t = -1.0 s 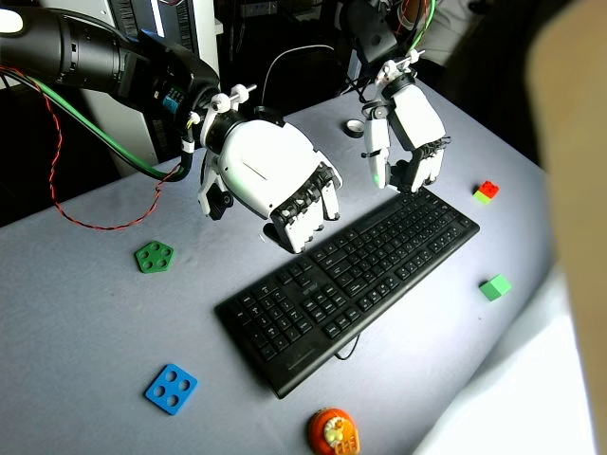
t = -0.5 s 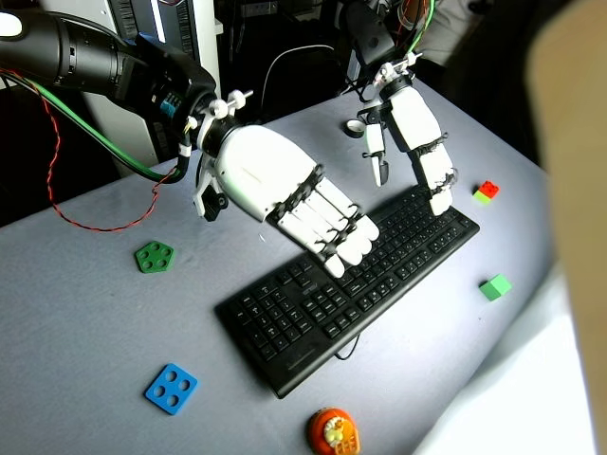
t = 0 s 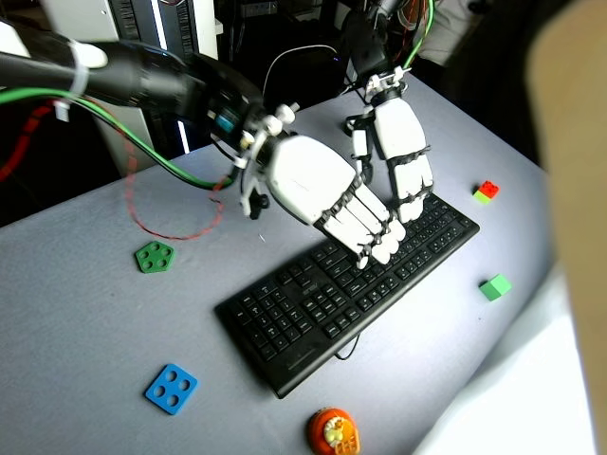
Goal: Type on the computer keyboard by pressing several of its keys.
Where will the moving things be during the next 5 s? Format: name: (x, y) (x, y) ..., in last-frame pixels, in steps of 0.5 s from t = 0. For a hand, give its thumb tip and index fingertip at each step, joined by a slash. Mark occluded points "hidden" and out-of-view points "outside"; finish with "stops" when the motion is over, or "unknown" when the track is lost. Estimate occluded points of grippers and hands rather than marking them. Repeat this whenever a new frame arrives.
left white robot hand: (358, 196)/(401, 236) (370, 208)/(409, 244) (374, 212)/(405, 242) (373, 213)/(398, 240) (375, 214)/(400, 237) (377, 214)/(404, 239) (386, 209)/(421, 246) (371, 193)/(414, 249) (347, 200)/(393, 260) (339, 202)/(386, 261) (334, 200)/(378, 259)
right white robot hand: (365, 183)/(404, 221) (364, 187)/(402, 223) (367, 189)/(399, 221) (365, 189)/(394, 218) (364, 189)/(391, 217) (367, 189)/(395, 218) (375, 186)/(410, 218) (366, 193)/(414, 230) (375, 218)/(421, 247) (383, 219)/(421, 250) (372, 217)/(426, 245)

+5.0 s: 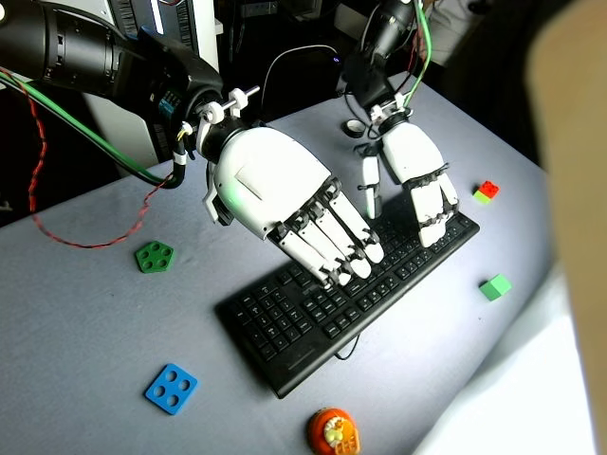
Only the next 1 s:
left white robot hand: (334, 200)/(378, 259) (343, 192)/(354, 249) (341, 191)/(332, 226)
right white robot hand: (372, 217)/(426, 245) (393, 199)/(432, 228) (402, 183)/(424, 188)

